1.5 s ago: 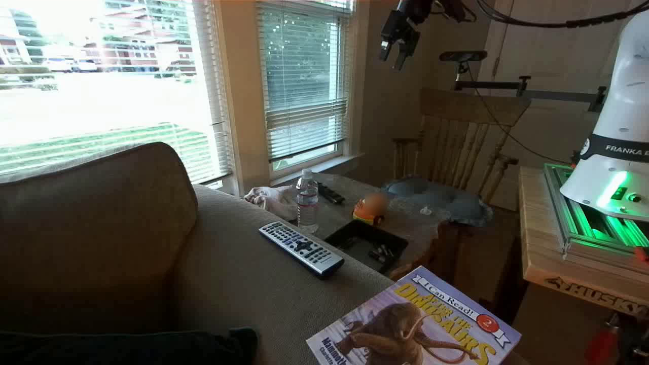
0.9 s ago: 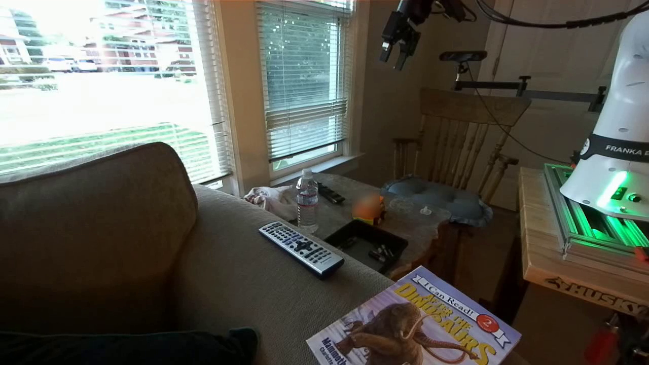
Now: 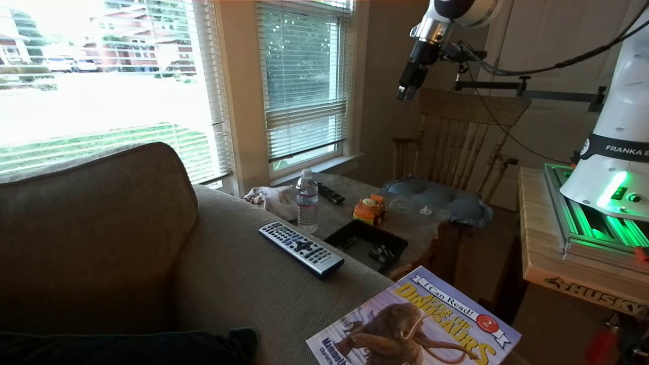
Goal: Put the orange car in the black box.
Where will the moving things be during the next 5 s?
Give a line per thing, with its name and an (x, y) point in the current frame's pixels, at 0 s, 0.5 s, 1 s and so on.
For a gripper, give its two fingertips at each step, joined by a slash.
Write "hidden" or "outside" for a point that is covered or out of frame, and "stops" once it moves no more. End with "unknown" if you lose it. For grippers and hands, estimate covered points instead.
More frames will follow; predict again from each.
gripper: (408, 99)/(399, 99) (396, 115)/(386, 114) (392, 128)/(383, 126) (394, 132)/(386, 130) (393, 161)/(394, 163) (377, 170)/(385, 178) (355, 177)/(364, 185) (352, 180)/(364, 188) (355, 191)/(374, 197) (361, 199)/(384, 203) (357, 197)/(380, 203)

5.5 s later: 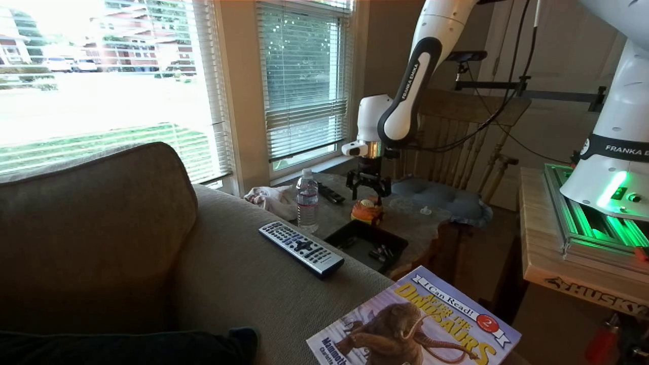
orange toy car: (367, 211) (367, 211) (367, 211) (363, 210) (356, 204) (348, 198) (342, 195) (340, 198) (340, 198) (337, 206) (334, 217)
gripper: (355, 200)/(378, 206) (359, 205)/(382, 209) (360, 206)/(380, 210) (358, 206)/(375, 209) (347, 196)/(364, 199) (341, 188)/(359, 190) (337, 192)/(356, 192) (335, 195)/(354, 195) (335, 195)/(354, 195) (333, 201)/(352, 201) (326, 213)/(347, 213)

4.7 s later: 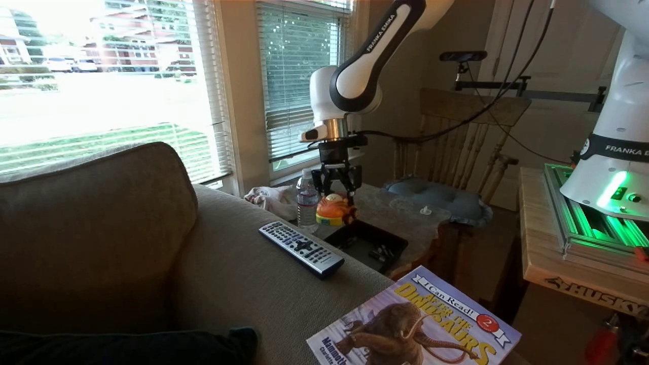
orange toy car: (336, 210) (333, 221) (348, 224) (363, 228) (360, 231) (356, 234) (355, 237) (357, 242) stops
gripper: (330, 205)/(350, 205) (325, 216)/(347, 215) (340, 221)/(362, 216) (356, 225)/(377, 217) (356, 229)/(377, 222) (347, 230)/(367, 225) (346, 232)/(367, 227) (340, 233)/(367, 226) (334, 232)/(363, 225) (317, 217)/(350, 208) (302, 180)/(334, 175)

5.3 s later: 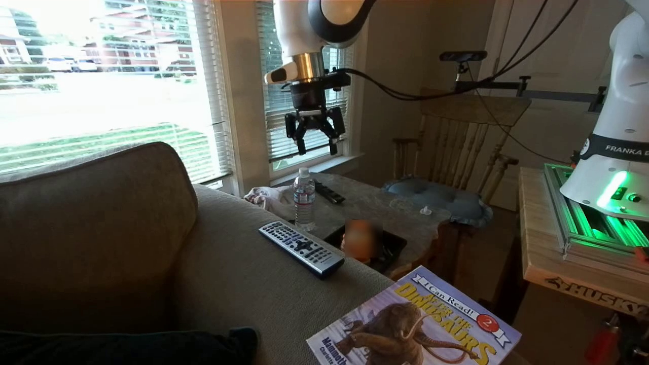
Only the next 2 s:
gripper: (304, 154)/(332, 155) (310, 137)/(336, 142) (311, 139)/(337, 143) (318, 128)/(337, 136) unknown

